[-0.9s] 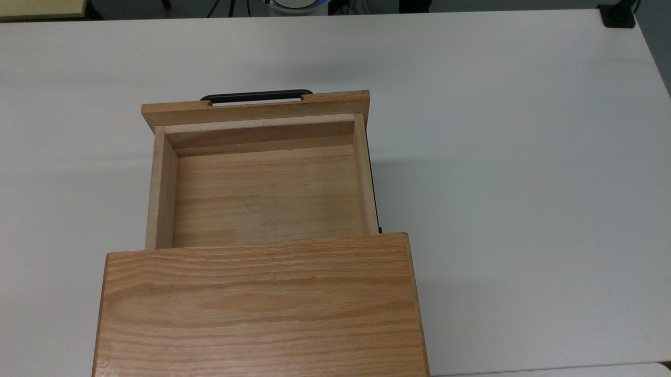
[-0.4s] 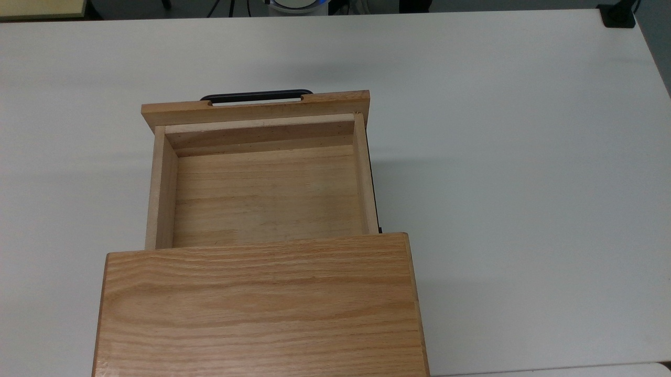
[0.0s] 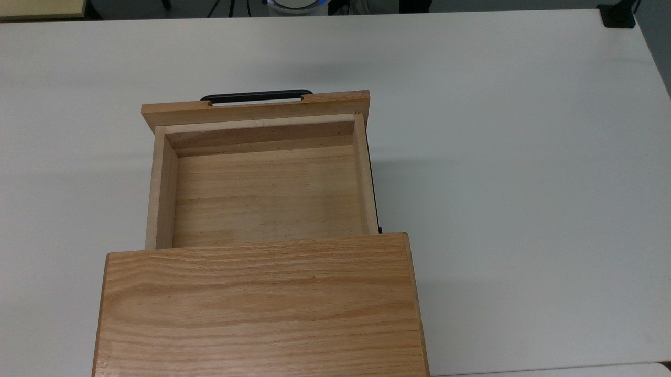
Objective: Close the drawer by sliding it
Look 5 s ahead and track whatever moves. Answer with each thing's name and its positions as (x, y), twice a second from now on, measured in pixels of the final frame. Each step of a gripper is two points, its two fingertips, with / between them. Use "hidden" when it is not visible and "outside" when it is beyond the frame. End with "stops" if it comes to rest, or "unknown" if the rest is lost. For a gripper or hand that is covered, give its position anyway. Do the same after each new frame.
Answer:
wooden drawer with black handle: (262, 178) (262, 178) (262, 178) (262, 178) (262, 184) (262, 222) (263, 271) (263, 297) (263, 315) stops
gripper: outside/(264, 4) (221, 5)/(252, 8) (240, 22)/(256, 21) (244, 76)/(257, 75) (256, 105)/(261, 105) (251, 142)/(255, 143) (248, 199)/(252, 200) (251, 226)/(256, 227) (244, 240)/(250, 241) (235, 205)/(245, 207) (238, 69)/(288, 76)

